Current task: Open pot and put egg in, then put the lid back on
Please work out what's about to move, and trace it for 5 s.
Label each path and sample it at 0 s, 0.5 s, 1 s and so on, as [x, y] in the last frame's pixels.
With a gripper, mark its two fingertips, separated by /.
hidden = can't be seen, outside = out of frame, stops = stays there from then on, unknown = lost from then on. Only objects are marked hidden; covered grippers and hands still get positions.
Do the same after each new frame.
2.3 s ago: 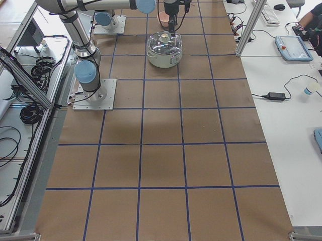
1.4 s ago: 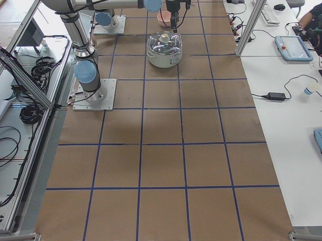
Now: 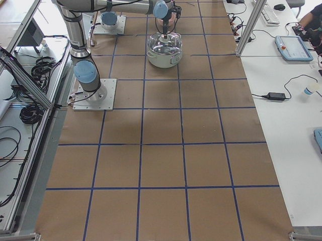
glass pot lid: [165, 42] [165, 42] [165, 42] [166, 41] [173, 42] [180, 44] [180, 45] stops
robot's left gripper: [169, 4]/[165, 9] [169, 8]/[165, 14] [169, 8]/[166, 14] [167, 12]/[165, 17] [166, 13]/[165, 18] [165, 14]/[164, 20] [166, 15]/[166, 21] [166, 16]/[166, 21] [166, 17]/[166, 22] stops
robot's right gripper: [166, 31]/[165, 39] [165, 33]/[164, 41] [165, 35]/[164, 41] [166, 34]/[166, 38] [174, 29]/[173, 34] [179, 35]/[179, 40] [180, 37]/[180, 43] [181, 38]/[180, 43] [179, 38]/[178, 43] stops

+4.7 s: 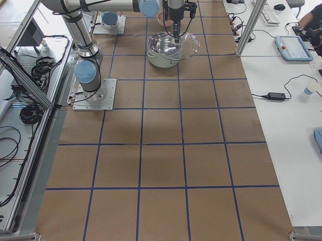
robot's left gripper: [166, 18]/[166, 23] [166, 20]/[166, 23] [167, 20]/[166, 23] [169, 18]/[168, 21] [173, 11]/[172, 14] [175, 10]/[175, 13] [172, 21]/[173, 24] [170, 34]/[171, 37] [168, 41]/[169, 44] [171, 46]/[172, 49] [173, 47]/[174, 50]

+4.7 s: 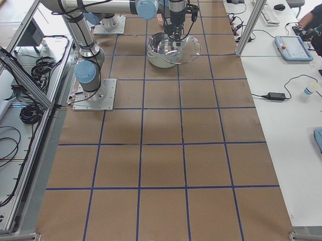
glass pot lid: [179, 49] [178, 47] [178, 44] [176, 40] [173, 31] [169, 32] [167, 34] [165, 37] [164, 39] stops
robot's left gripper: [172, 46]/[173, 49] [174, 45]/[175, 50] [175, 32]/[178, 37] [170, 14]/[172, 19] outside/[165, 2] outside stops
robot's right gripper: [179, 40]/[179, 45] [179, 39]/[179, 45] [179, 38]/[178, 44] [176, 31]/[175, 37] [172, 23]/[172, 28] [169, 25]/[168, 30] [166, 29]/[165, 34] [164, 32]/[164, 37] stops

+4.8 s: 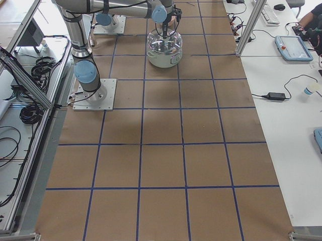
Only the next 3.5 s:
robot's right gripper: [165, 34]/[164, 39] [164, 34]/[164, 39] [164, 34]/[164, 39] [164, 34]/[164, 39] [168, 32]/[168, 38] [182, 26]/[180, 35] [185, 30]/[183, 41] [184, 31]/[182, 42]

